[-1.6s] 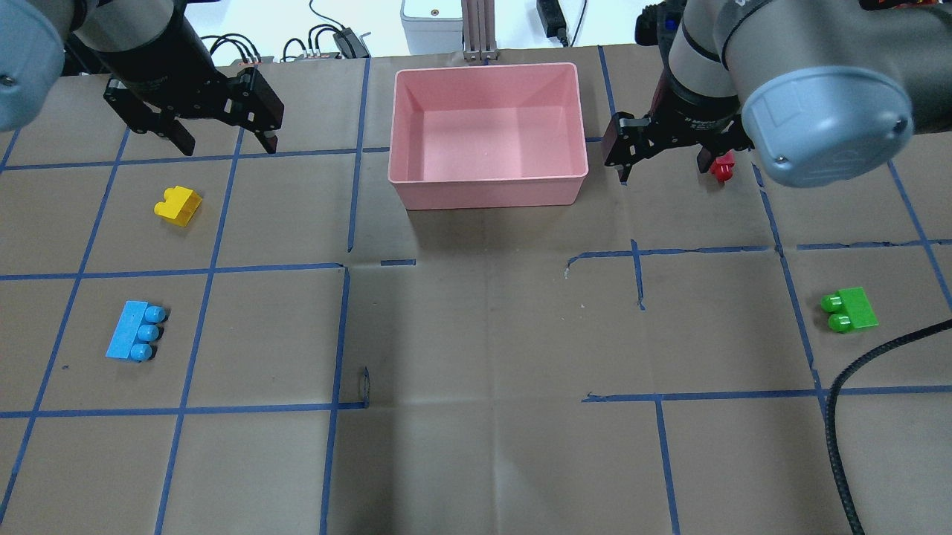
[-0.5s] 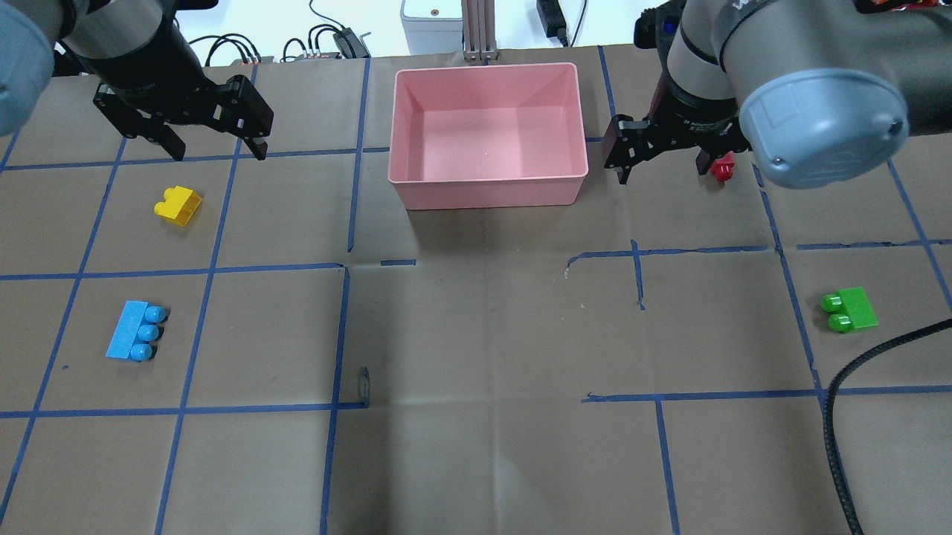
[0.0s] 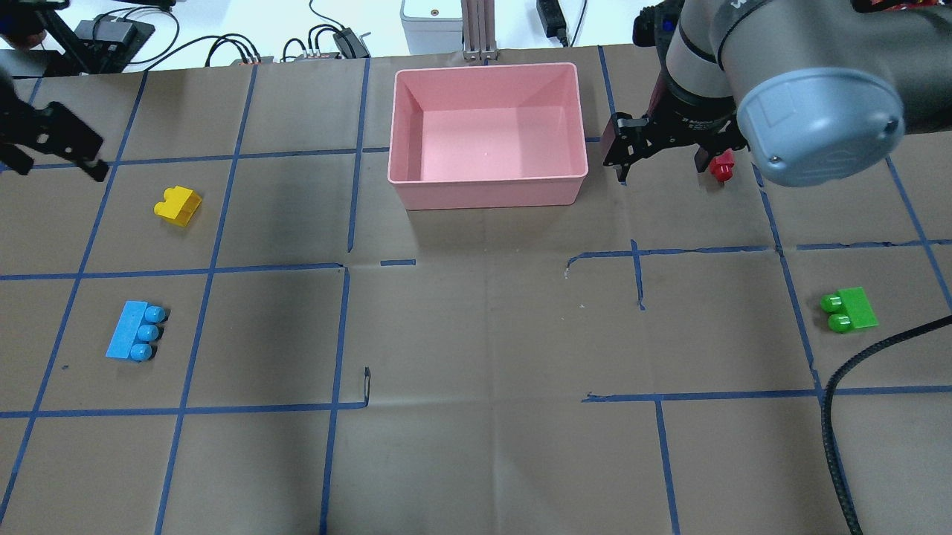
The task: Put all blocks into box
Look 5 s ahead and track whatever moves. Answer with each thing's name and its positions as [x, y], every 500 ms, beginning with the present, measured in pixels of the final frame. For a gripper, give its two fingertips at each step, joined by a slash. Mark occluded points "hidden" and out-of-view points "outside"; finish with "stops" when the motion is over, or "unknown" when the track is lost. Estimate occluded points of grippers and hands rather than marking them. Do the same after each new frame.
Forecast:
blue block: [135, 330] [135, 330] [135, 330] [135, 330] [135, 330] [135, 330] [132, 328] [128, 326] [104, 305] [68, 210] [147, 120]
robot's left gripper: [34, 172]/[103, 178] outside/[13, 236] [14, 255]/[71, 257] [75, 284]/[126, 283] [108, 305]/[155, 305] [123, 312]/[167, 315] [131, 318]/[169, 321] [139, 324]/[168, 326] [103, 293]/[136, 294] [44, 199]/[82, 199] [133, 108]/[172, 104]
robot's right gripper: [621, 176]/[693, 168] [648, 171]/[719, 160] [729, 164]/[798, 149] [792, 186]/[858, 170] [835, 237]/[898, 226] [842, 286]/[905, 280] [841, 304]/[901, 299] [821, 315]/[876, 306] [816, 310]/[869, 299] [816, 310]/[867, 297] [821, 317]/[868, 303]

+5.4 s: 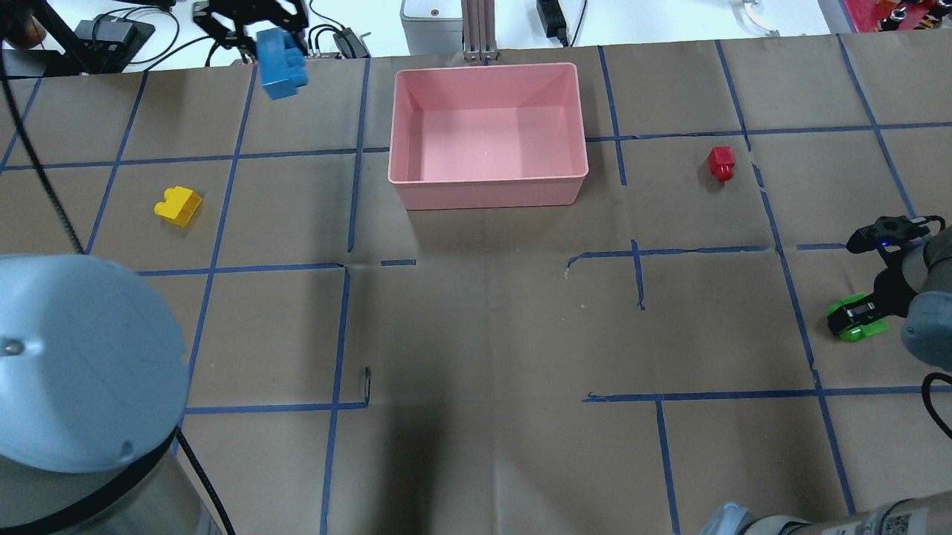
blue block: [281, 62] [408, 75] [444, 107] [436, 140] stops
green block: [857, 317] [897, 269] [894, 188] [836, 155] [758, 135] [624, 117] [524, 104] [496, 126] [501, 136] [510, 138] [510, 138]
robot's left gripper: [268, 62]/[305, 51] [394, 73]/[428, 63] [427, 105]/[461, 96] [386, 74]/[440, 60] [249, 44]/[310, 33] [120, 58]/[181, 57] [68, 89]/[114, 101] [117, 127]/[154, 143] [145, 175]/[181, 190] [163, 197]/[196, 209] [167, 198]/[193, 207]
robot's right gripper: [834, 327]/[868, 317] [872, 284]/[907, 271] [861, 203]/[900, 184] [802, 167]/[845, 151] [728, 148]/[774, 137] [591, 127]/[633, 120] [493, 115]/[529, 104] [476, 111]/[509, 97] [472, 109]/[520, 88] [507, 85]/[556, 63] [612, 57]/[662, 33]

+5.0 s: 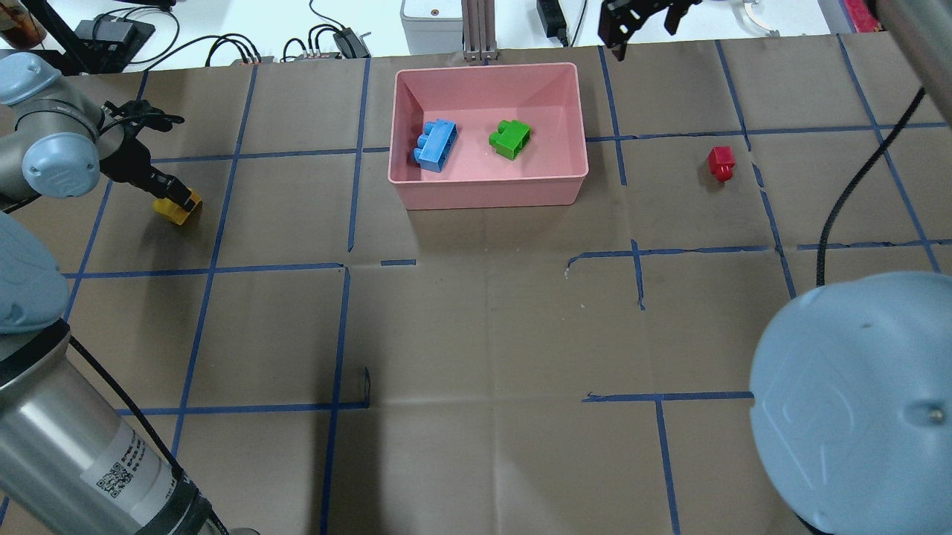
yellow block: [177, 205] [126, 154] [128, 103] [222, 70] [393, 92] [441, 124] [482, 156] stops
red block: [721, 163] [721, 163] [721, 163] [721, 163] [721, 163] [721, 163] [722, 162] [727, 145] [732, 128] [673, 84] [547, 81]
robot's left gripper: [167, 196]/[192, 206] [120, 150]/[147, 159] [75, 98]/[109, 101] [206, 73]/[244, 66] [384, 92]/[419, 81] [427, 128]/[459, 118] [411, 108]/[460, 93] [332, 78]/[390, 64] [240, 101]/[307, 90] [210, 125]/[282, 116] [207, 132]/[280, 127]
robot's right gripper: [619, 58]/[669, 35] [696, 87]/[736, 70] [714, 130]/[753, 117] [710, 142]/[749, 131] [705, 164]/[739, 158] [706, 163]/[741, 158] [706, 162]/[740, 157] [706, 165]/[731, 161] [718, 143]/[736, 140] [671, 76]/[691, 69] [528, 79]/[545, 74]

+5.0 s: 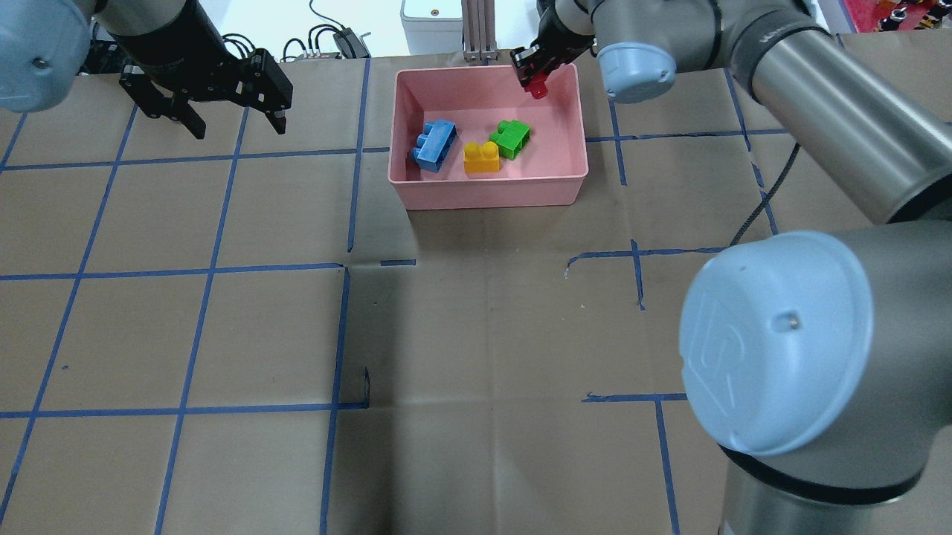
red block: [537, 83] [500, 107] [487, 118] [477, 118] [466, 116] stops
robot's left gripper: [207, 133]/[280, 128] [206, 145]/[279, 139] [207, 145]/[279, 139] [208, 146]/[280, 139] [208, 146]/[281, 140] [205, 147]/[278, 141] [204, 153]/[277, 148] [197, 157]/[270, 153] [208, 151]/[280, 146] stops
robot's right gripper: [522, 81]/[539, 76] [485, 106]/[513, 98] [480, 111]/[523, 101] [490, 112]/[535, 103] [542, 83]/[601, 67] [589, 108]/[660, 89] [661, 181]/[736, 176] [672, 182]/[750, 182] stops

